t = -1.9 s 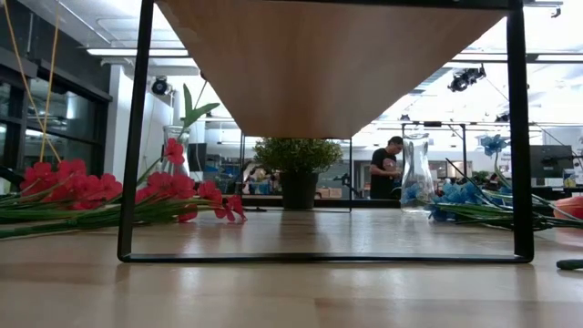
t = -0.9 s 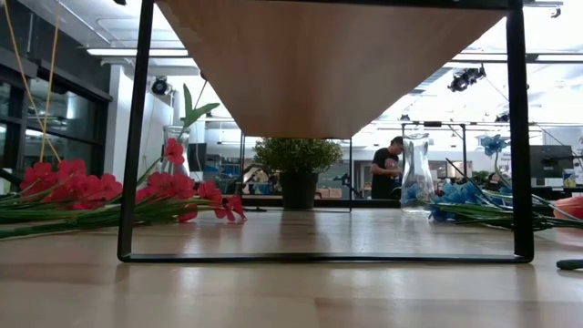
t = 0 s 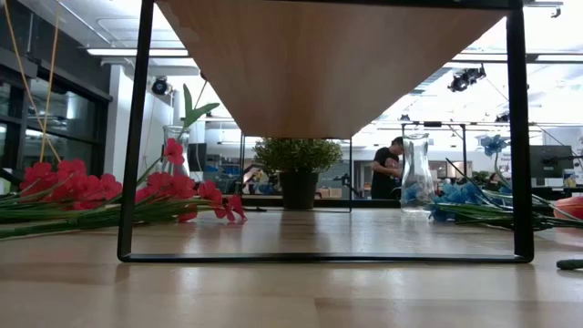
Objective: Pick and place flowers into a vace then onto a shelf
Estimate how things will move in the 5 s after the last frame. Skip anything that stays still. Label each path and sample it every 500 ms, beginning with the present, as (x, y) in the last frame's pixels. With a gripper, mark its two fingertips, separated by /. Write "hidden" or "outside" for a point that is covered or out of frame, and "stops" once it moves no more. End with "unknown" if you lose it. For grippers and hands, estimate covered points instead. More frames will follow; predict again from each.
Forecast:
robot's left gripper: outside (119, 37)/(145, 24) (119, 37)/(146, 24) (102, 30)/(129, 15) (51, 50)/(82, 40) (21, 110)/(57, 102) (12, 163)/(48, 160) (2, 198)/(38, 196) (35, 213)/(67, 214) (21, 226)/(51, 228) (31, 229)/(37, 229)

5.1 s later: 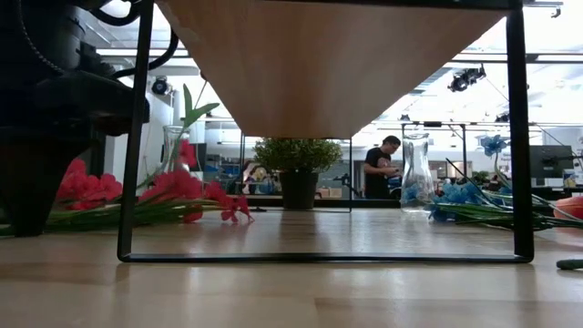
red flower bunch: (155, 201) (151, 199) (153, 198) (141, 180) (130, 143) (128, 108) (127, 89) (126, 81) (130, 49) (133, 17) hidden
robot's left gripper: (32, 229)/(35, 229) (35, 226)/(37, 226) (55, 213)/(58, 213) (47, 180)/(49, 180) (46, 119)/(48, 119) (40, 67)/(42, 67) (42, 46)/(44, 46) (61, 51)/(63, 51) (92, 30)/(93, 30) (152, 2)/(154, 1) outside

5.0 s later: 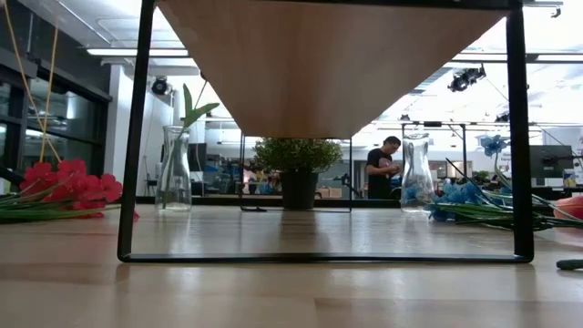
robot's left gripper: outside outside outside outside outside (186, 33)/(187, 32) (182, 42)/(183, 42) (168, 56)/(169, 56) (168, 57)/(169, 57) (174, 59)/(174, 58) (174, 64)/(175, 64)

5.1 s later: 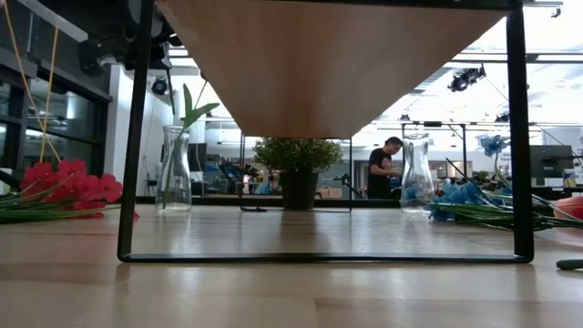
red flower bunch: (164, 39) (166, 45) (169, 54) (171, 58) (171, 58) (171, 58) (172, 60) (176, 65) (179, 70) (180, 73) (182, 93)
robot's left gripper: (174, 64)/(175, 64) (176, 70)/(177, 69) (177, 77)/(178, 77) (179, 81)/(180, 81) (179, 79)/(180, 78) (180, 79)/(181, 79) (179, 80)/(180, 80) (181, 86)/(182, 86) (188, 91)/(189, 91) stops

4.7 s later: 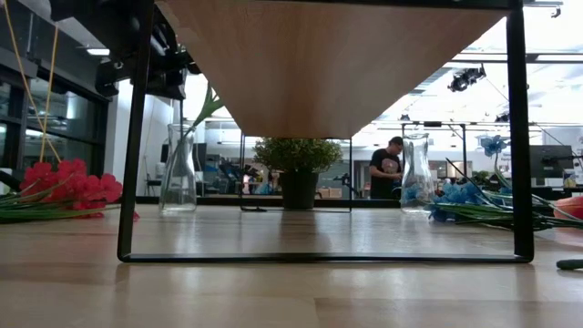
red flower bunch: (180, 73) (184, 107) (185, 121) stops
robot's left gripper: (186, 94)/(191, 93) (186, 94)/(190, 93) (186, 94)/(190, 93) (184, 100)/(192, 99) (177, 105)/(196, 101) (170, 95)/(199, 84) (163, 65)/(186, 31) (118, 15)/outside outside outside outside

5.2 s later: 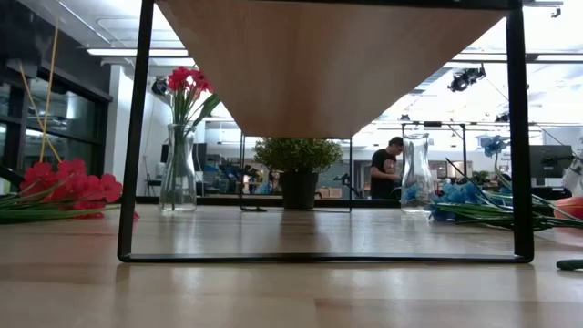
red flower bunch: (60, 194) (60, 194) (60, 194) (60, 194) (60, 194) (60, 194) (60, 194) (61, 194) (72, 197) stops

